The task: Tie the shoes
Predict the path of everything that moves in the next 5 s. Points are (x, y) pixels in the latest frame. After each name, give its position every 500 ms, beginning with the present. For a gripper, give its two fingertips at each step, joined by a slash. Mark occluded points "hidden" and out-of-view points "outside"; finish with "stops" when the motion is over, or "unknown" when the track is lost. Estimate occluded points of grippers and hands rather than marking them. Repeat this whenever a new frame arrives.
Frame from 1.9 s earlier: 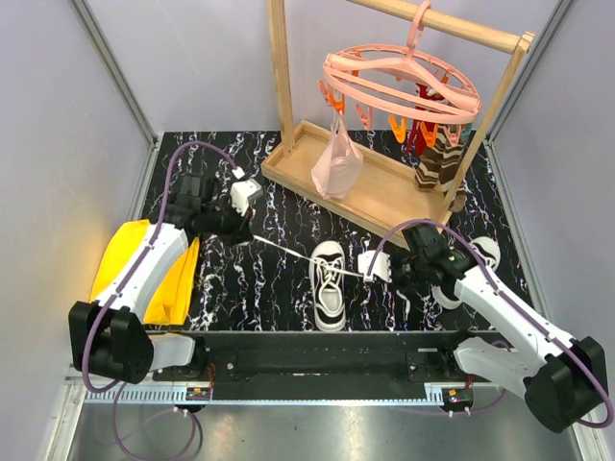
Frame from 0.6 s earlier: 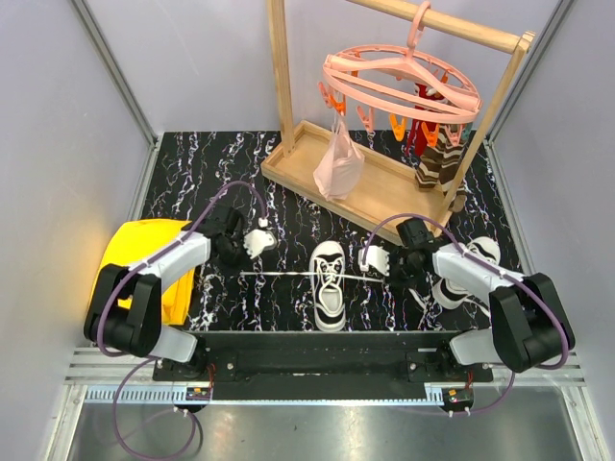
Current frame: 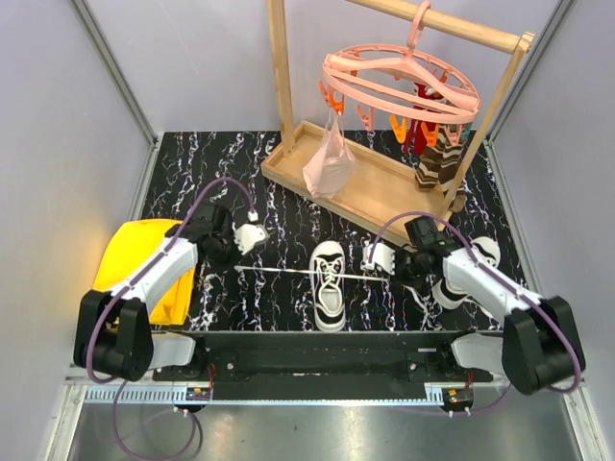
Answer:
left gripper: (233, 269)/(236, 267) (243, 274)/(255, 266) (245, 268)/(264, 256) (264, 281)/(285, 270) (284, 291)/(303, 282) (292, 285)/(305, 278) (297, 270)/(303, 266) (301, 266)/(306, 263) (299, 273)/(308, 267) (295, 276)/(308, 269) (293, 269)/(307, 262)
right gripper: (395, 282)/(398, 279) (385, 276)/(398, 277) (382, 265)/(399, 273) (384, 272)/(402, 283) (382, 280)/(402, 291) (379, 277)/(399, 288) (378, 274)/(395, 284) (374, 272)/(389, 282) stops

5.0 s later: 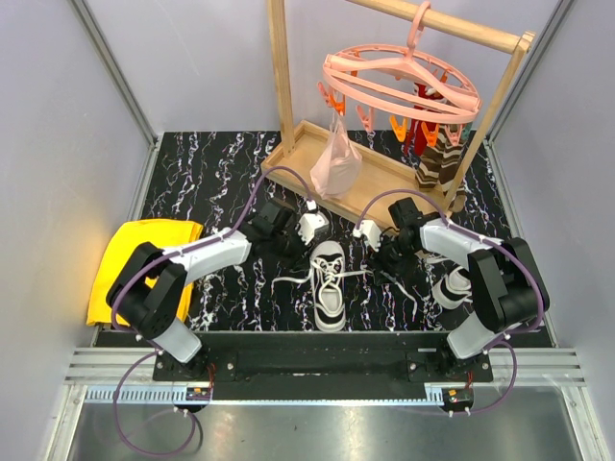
white shoelace: (336, 279) (336, 278) (336, 277) (336, 276) (334, 273) (329, 266) (326, 268) stops
left gripper: (293, 269)/(307, 262) (296, 270)/(307, 264) (302, 266)/(308, 262) (308, 263)/(312, 260) (308, 266)/(312, 263) (307, 272)/(311, 269) (308, 275)/(312, 272) (309, 273)/(312, 270) stops
right gripper: (372, 271)/(386, 279) (374, 271)/(388, 279) (377, 271)/(388, 279) (382, 275)/(390, 279) (380, 262)/(385, 265) (344, 223)/(348, 226) (312, 221)/(316, 224) (319, 231)/(323, 234) (322, 252)/(326, 255) (320, 260)/(323, 263) (318, 261)/(322, 264)

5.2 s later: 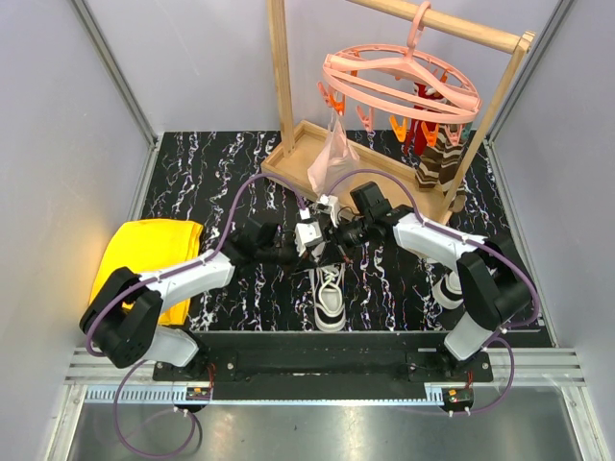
left gripper: (310, 269)/(315, 266) (270, 256)/(287, 246) (284, 253)/(296, 247) (290, 256)/(301, 250) (294, 260)/(302, 254) (295, 263)/(302, 258) (298, 268)/(303, 263) (317, 278)/(322, 274) (335, 288)/(340, 284) (354, 287)/(360, 284) (318, 292)/(335, 286)

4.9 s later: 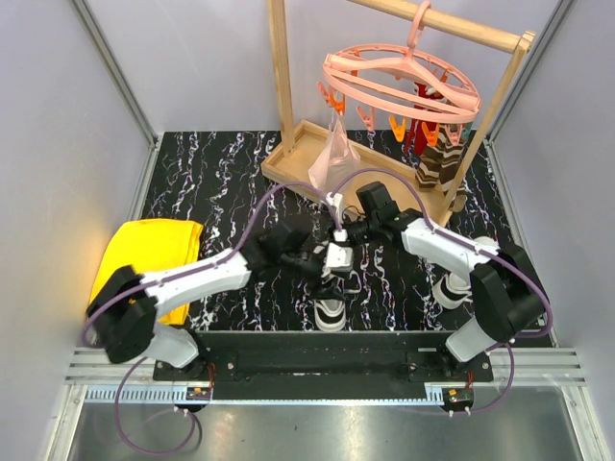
left gripper: (331, 299)/(345, 293) (289, 276)/(311, 268) (295, 275)/(318, 267) (292, 269)/(316, 263) (293, 268)/(314, 262) (290, 269)/(312, 263) (284, 272)/(309, 265) (292, 275)/(313, 269) (300, 279)/(317, 273) (307, 281)/(322, 276) (306, 275)/(322, 269)
right gripper: (321, 258)/(325, 261) (320, 259)/(324, 262) (320, 260)/(325, 263) (321, 265)/(337, 269) (327, 266)/(346, 270) (331, 265)/(347, 269) (332, 263)/(343, 266) stops

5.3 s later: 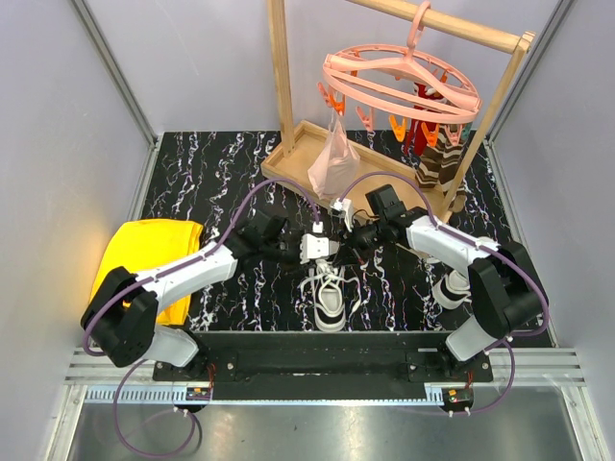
left gripper: (304, 271)/(320, 265) (301, 269)/(313, 265) (293, 275)/(306, 270) (285, 278)/(305, 271) (285, 266)/(307, 260) (294, 261)/(317, 258) (299, 272)/(323, 268) (308, 279)/(329, 274) (314, 278)/(330, 275) (319, 271)/(331, 269) (323, 268)/(330, 266)

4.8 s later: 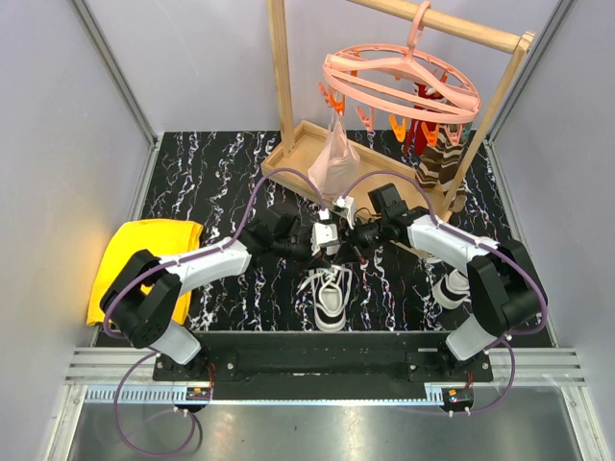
right gripper: (332, 262)/(337, 264) (332, 262)/(337, 264) (332, 264)/(336, 266) (331, 265)/(336, 267) (331, 267)/(335, 268) (332, 267)/(338, 269) (341, 258)/(352, 261) (343, 260)/(354, 264) (340, 265)/(347, 268) (336, 268)/(341, 270) (337, 267)/(342, 269)

